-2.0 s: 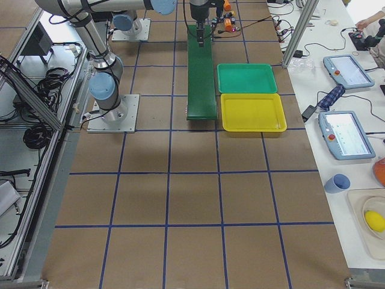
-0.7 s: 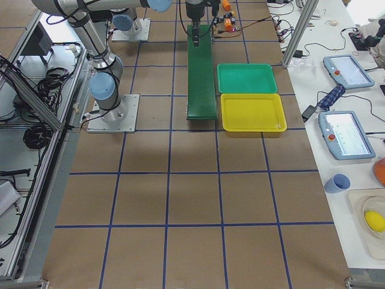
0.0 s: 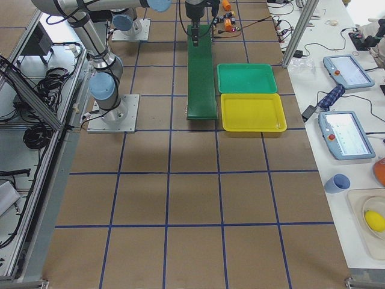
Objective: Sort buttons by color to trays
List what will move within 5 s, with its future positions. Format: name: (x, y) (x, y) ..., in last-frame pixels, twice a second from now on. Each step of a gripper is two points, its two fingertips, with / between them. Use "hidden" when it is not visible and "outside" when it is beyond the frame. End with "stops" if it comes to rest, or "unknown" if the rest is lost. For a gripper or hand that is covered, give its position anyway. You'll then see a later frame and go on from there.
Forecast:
robot's left gripper: outside outside outside outside outside/(196, 0) outside/(197, 0) outside outside outside outside outside

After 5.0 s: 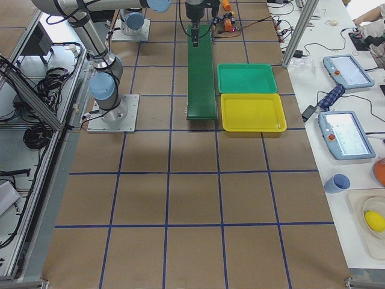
robot's left gripper: outside outside outside/(234, 2) (230, 1)/(234, 7) (228, 2)/(232, 8) (227, 3)/(231, 10) (226, 3)/(230, 10) (226, 4)/(230, 10) (226, 6)/(229, 12) (226, 7)/(229, 13) outside/(227, 4)

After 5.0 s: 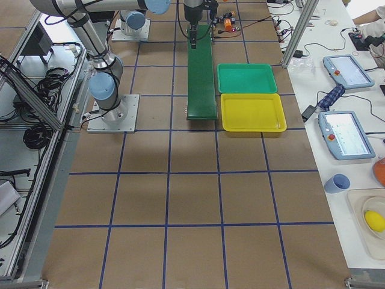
plain orange cylinder: hidden hidden hidden (204, 22) (203, 24) (202, 26) (201, 28) (201, 29) (201, 31) (201, 32) (201, 34)
robot's left gripper: outside/(227, 4) (218, 0)/(219, 6) (209, 15)/(210, 21) (206, 21)/(207, 28) (204, 22)/(203, 30) (203, 24)/(203, 32) (204, 17)/(203, 25) outside/(205, 6) outside outside/(222, 1) outside/(226, 7)

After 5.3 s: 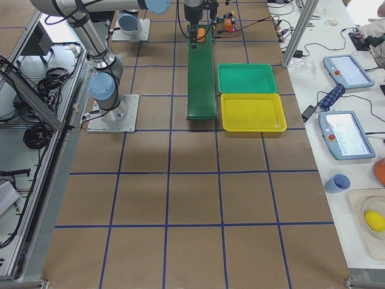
plain orange cylinder: (201, 35) (201, 37) (201, 38) (201, 40) (202, 42) (202, 44) (202, 46) (202, 48) (202, 50) (202, 51) (202, 53)
orange cylinder with white print: (228, 25) (228, 25) (228, 25) (228, 25) (228, 25) (228, 25) (223, 23) (217, 20) (211, 18) (207, 20) (205, 23)
robot's left gripper: (226, 2)/(228, 10) (226, 9)/(228, 16) (227, 15)/(229, 23) (227, 21)/(229, 28) (227, 22)/(229, 29) (227, 23)/(229, 30) (227, 25)/(229, 31) (224, 17)/(225, 24) (212, 14)/(213, 20) (203, 20)/(203, 26) (202, 23)/(201, 30)

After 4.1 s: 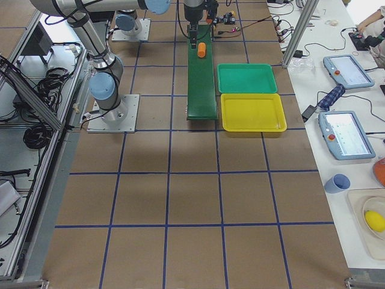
plain orange cylinder: (202, 50) (202, 52) (202, 53) (202, 55) (202, 57) (202, 59) (202, 60) (202, 62) (202, 64) (202, 66) (202, 68)
orange cylinder with white print: (209, 17) (207, 21) (204, 24) (202, 27) (202, 29) (202, 30) (202, 32) (202, 33) (202, 35) (202, 37) (202, 38)
robot's left gripper: (209, 16)/(209, 22) (202, 22)/(201, 28) (202, 23)/(201, 30) (205, 12)/(205, 18) outside outside (228, 1)/(230, 7) (229, 7)/(231, 13) (229, 11)/(232, 17) (228, 14)/(232, 19) (228, 16)/(231, 21)

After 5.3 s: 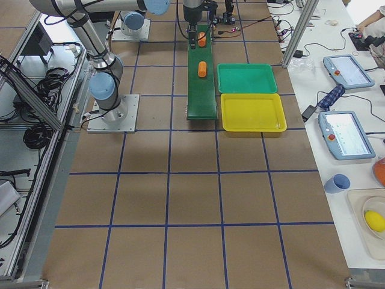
plain orange cylinder: (202, 69) (202, 71) (202, 73) (203, 75) (203, 77) (203, 79) (203, 82) (203, 84) (203, 87) (203, 89) (203, 91)
orange cylinder with white print: (202, 39) (202, 41) (202, 42) (202, 44) (202, 46) (202, 48) (202, 50) (202, 52) (203, 54) (203, 55) (203, 57)
yellow push button: (229, 14) (227, 7) hidden hidden hidden hidden (202, 28) (202, 29) (201, 31) (201, 32) (201, 34)
robot's left gripper: (228, 19)/(230, 21) (229, 13)/(230, 15) (217, 11)/(218, 13) (203, 19)/(204, 21) (201, 25)/(201, 27) (200, 25)/(200, 28) (203, 14)/(204, 20) outside/(213, 3) (227, 2)/(227, 9) (231, 14)/(231, 21) (231, 21)/(230, 28)

